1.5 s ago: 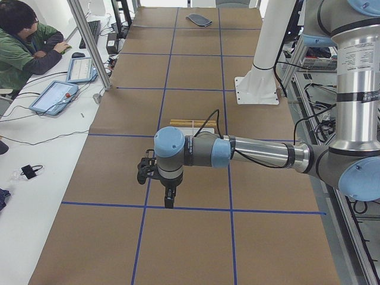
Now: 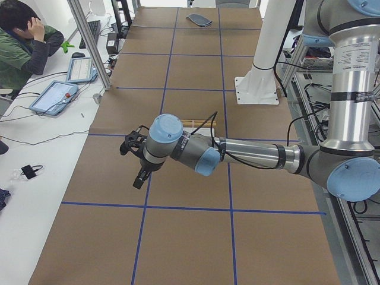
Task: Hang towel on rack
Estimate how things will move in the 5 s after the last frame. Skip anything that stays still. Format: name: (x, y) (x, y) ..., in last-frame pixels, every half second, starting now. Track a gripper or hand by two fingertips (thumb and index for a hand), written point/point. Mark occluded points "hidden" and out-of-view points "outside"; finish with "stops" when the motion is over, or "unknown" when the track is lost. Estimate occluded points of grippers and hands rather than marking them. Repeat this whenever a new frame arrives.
grey and blue towel: (199, 20) (199, 20) (199, 20) (199, 20) (199, 20) (199, 20) (198, 20) (198, 20) (190, 19) (180, 22) (169, 34)
human hand on the right: (30, 24)/(33, 18) (46, 30)/(53, 30) (62, 37)/(72, 42) (70, 40)/(82, 48) (69, 40)/(81, 47) (69, 41)/(79, 46) stops
robot's right gripper: (189, 6)/(187, 1) (195, 12)/(193, 7) (191, 13)/(189, 8) (190, 14)/(189, 9) (192, 17)/(190, 12) (193, 18)/(191, 13) (191, 17)/(191, 15) (189, 16)/(189, 16) (184, 13)/(184, 13) (175, 6)/(175, 6) (165, 15)/(165, 15)

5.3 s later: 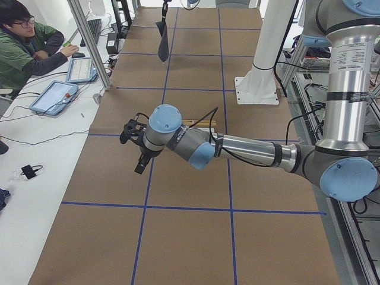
grey and blue towel: (163, 42) (173, 47) (180, 54) (186, 61) (191, 67) (193, 72) (192, 74) (190, 75) (187, 76) (183, 77) (179, 77)
robot's left gripper: (139, 169)/(149, 150) (142, 129)/(146, 109) (150, 103)/(151, 85) (159, 86)/(159, 70) (171, 76)/(168, 60) (176, 70)/(173, 56) (181, 67)/(177, 55) (181, 66)/(179, 57) (180, 62)/(180, 61) (180, 60)/(180, 60) (176, 60)/(176, 60)
robot's right gripper: (162, 22)/(162, 22) (169, 29)/(169, 29) (177, 35)/(177, 35) (182, 43)/(182, 43) (187, 51)/(187, 51) (189, 56)/(189, 56) (187, 58)/(187, 58) (186, 58)/(186, 58) (185, 58)/(185, 58) (186, 58)/(185, 57) (185, 50)/(181, 46)

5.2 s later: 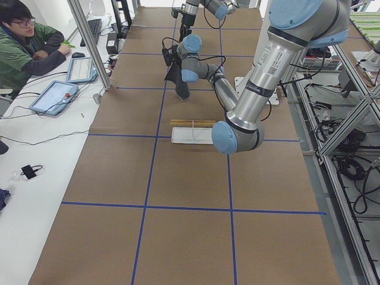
grey and blue towel: (178, 78) (172, 93) (168, 107) (175, 113) (182, 119) (183, 122) (183, 124) stops
human hand on the right: (65, 43)/(71, 47) (58, 42)/(64, 43) (52, 40)/(58, 39) (51, 40)/(56, 39) (49, 40)/(54, 39) (50, 40)/(56, 39) (53, 40)/(58, 40) (53, 40)/(58, 39) (53, 40)/(55, 37) (53, 40)/(53, 35) (53, 40)/(52, 34)
robot's left gripper: (174, 61)/(174, 61) (167, 72)/(167, 72) (166, 94)/(165, 94) (177, 106)/(177, 105) (185, 114)/(185, 113) (181, 132)/(181, 131) (175, 149)/(178, 135) (168, 168)/(173, 151) (159, 197)/(166, 179) (165, 217)/(168, 196) (174, 215)/(176, 194)
robot's right gripper: (183, 47)/(180, 42) (170, 39)/(169, 33) (168, 34)/(166, 28) (169, 33)/(168, 26) (170, 33)/(169, 26) (171, 31)/(170, 24) (175, 26)/(173, 19) (179, 20)/(177, 13) (183, 10)/(181, 4) (185, 3)/outside (185, 2)/outside

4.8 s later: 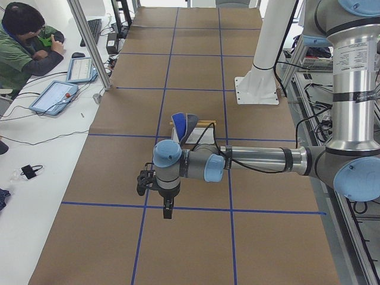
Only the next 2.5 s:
robot's left gripper: (169, 216)/(171, 195) (175, 215)/(177, 194) (174, 213)/(176, 191) (175, 213)/(177, 192) (180, 217)/(181, 196) (183, 219)/(183, 198)

